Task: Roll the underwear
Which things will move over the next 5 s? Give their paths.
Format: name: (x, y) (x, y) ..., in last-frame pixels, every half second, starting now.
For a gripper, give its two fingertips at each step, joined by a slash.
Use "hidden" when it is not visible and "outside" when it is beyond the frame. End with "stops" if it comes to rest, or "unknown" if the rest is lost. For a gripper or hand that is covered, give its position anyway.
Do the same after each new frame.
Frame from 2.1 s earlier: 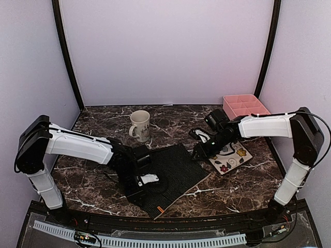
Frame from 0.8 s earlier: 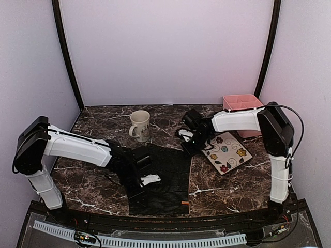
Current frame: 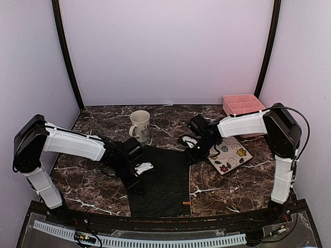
black striped underwear: (160, 182) (160, 187) (160, 187) (160, 187) (160, 187) (160, 186) (160, 186) (158, 184) (157, 184) (156, 176) (156, 173)
robot's left gripper: (140, 191)/(143, 195) (136, 171)/(142, 177) (131, 145)/(138, 149) (133, 147)/(138, 152) (139, 149)/(142, 155) (140, 151)/(141, 154) (139, 149)/(139, 150) (138, 145)/(138, 146) (136, 176)/(136, 177) (136, 159)/(136, 159) (134, 154)/(134, 155)
robot's right gripper: (185, 165)/(187, 164) (183, 154)/(189, 152) (182, 148)/(188, 147) (182, 152)/(187, 151) (182, 153)/(186, 152) (183, 153)/(185, 153) (183, 151)/(183, 151) (183, 145)/(183, 144) (182, 173)/(182, 173) (181, 154)/(181, 154) (183, 153)/(183, 153)

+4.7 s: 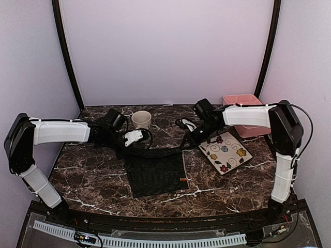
robot's left gripper: (135, 152)/(135, 153) (131, 168)/(131, 169) (135, 169)/(135, 169) (130, 160)/(130, 161) (130, 173)/(130, 173) (129, 177)/(129, 178) (128, 171)/(128, 177) (132, 175)/(133, 179) (129, 177)/(130, 183) (121, 128)/(136, 141) (133, 143)/(146, 141)
robot's right gripper: (181, 149)/(181, 149) (186, 165)/(186, 165) (181, 167)/(181, 167) (180, 156)/(181, 156) (183, 171)/(183, 171) (181, 173)/(182, 173) (183, 181)/(185, 178) (177, 173)/(178, 172) (178, 182)/(181, 180) (177, 128)/(189, 122) (163, 144)/(174, 148)

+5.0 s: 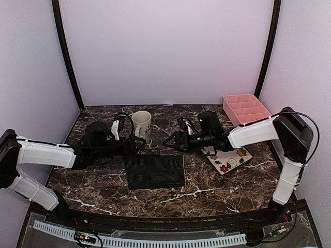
robot's left gripper: (133, 143)/(146, 141) (128, 153)/(138, 146) (116, 158)/(126, 149) (129, 141)/(138, 140) (131, 157)/(136, 155) (120, 153)/(129, 152) (117, 143)/(125, 152) (116, 149)/(123, 157) (116, 150)/(122, 158) (127, 171)/(128, 180) (132, 187)/(131, 195)
robot's right gripper: (163, 144)/(174, 148) (162, 152)/(171, 158) (162, 153)/(171, 158) (164, 147)/(171, 149) (166, 161)/(172, 163) (168, 153)/(175, 153) (178, 178)/(180, 168) (182, 191)/(182, 183) (178, 190)/(178, 184) (180, 185)/(180, 184) (181, 185)/(181, 184)

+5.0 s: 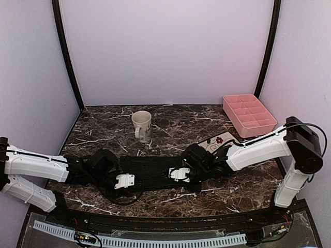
robot's left gripper: (132, 187)/(131, 195) (134, 190)/(134, 194) (130, 192)/(130, 193) (127, 183)/(127, 183) (128, 174)/(128, 175) (131, 170)/(131, 171) (132, 169)/(132, 171) (127, 152)/(132, 162) (126, 162)/(133, 168) (126, 176)/(133, 180) (130, 155)/(138, 161)
robot's right gripper: (181, 185)/(181, 184) (181, 185)/(181, 184) (183, 186)/(183, 186) (183, 180)/(183, 179) (180, 169)/(180, 168) (182, 170)/(182, 170) (181, 171)/(182, 169) (179, 156)/(185, 150) (174, 167)/(177, 163) (178, 179)/(180, 177) (181, 160)/(186, 157)

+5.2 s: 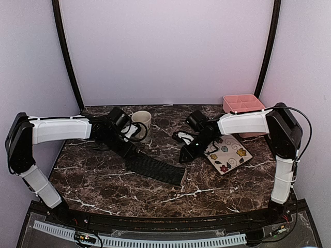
black striped underwear: (156, 168) (154, 174) (153, 178) (154, 178) (156, 177) (156, 175) (159, 171) (161, 169) (162, 168) stops
robot's left gripper: (126, 151)/(135, 156) (115, 160)/(124, 163) (117, 171)/(125, 175) (133, 171)/(139, 174) (147, 165)/(151, 166) (137, 158)/(146, 160) (124, 167)/(132, 170) (132, 171)/(139, 177) (149, 178)/(151, 191) (158, 185)/(157, 199) (159, 186)/(157, 200)
robot's right gripper: (180, 162)/(183, 160) (178, 173)/(180, 171) (171, 203)/(174, 201) (175, 187)/(180, 186) (185, 174)/(189, 173) (162, 164)/(166, 163) (162, 183)/(165, 182) (166, 176)/(169, 174) (163, 188)/(165, 188) (162, 186)/(164, 186) (165, 186)/(165, 186)

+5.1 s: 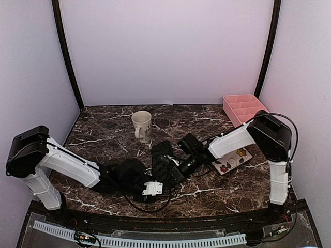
black striped underwear: (162, 167) (162, 172) (163, 175) (163, 175) (163, 175) (163, 177) (162, 179) (162, 179) (162, 179) (162, 181) (163, 182)
robot's left gripper: (160, 186)/(159, 199) (161, 194)/(161, 196) (158, 198)/(158, 199) (159, 197)/(159, 197) (159, 196)/(158, 197) (149, 171)/(149, 175) (129, 156)/(131, 167) (144, 189)/(143, 202) (155, 194)/(154, 205) (158, 202)/(157, 205) (160, 203)/(160, 205)
robot's right gripper: (165, 186)/(165, 186) (170, 186)/(172, 184) (172, 196)/(175, 185) (164, 205)/(166, 192) (163, 200)/(164, 198) (161, 204)/(162, 202) (159, 202)/(160, 201) (159, 199)/(160, 199) (159, 199)/(160, 199) (160, 194)/(163, 193) (178, 187)/(181, 179)

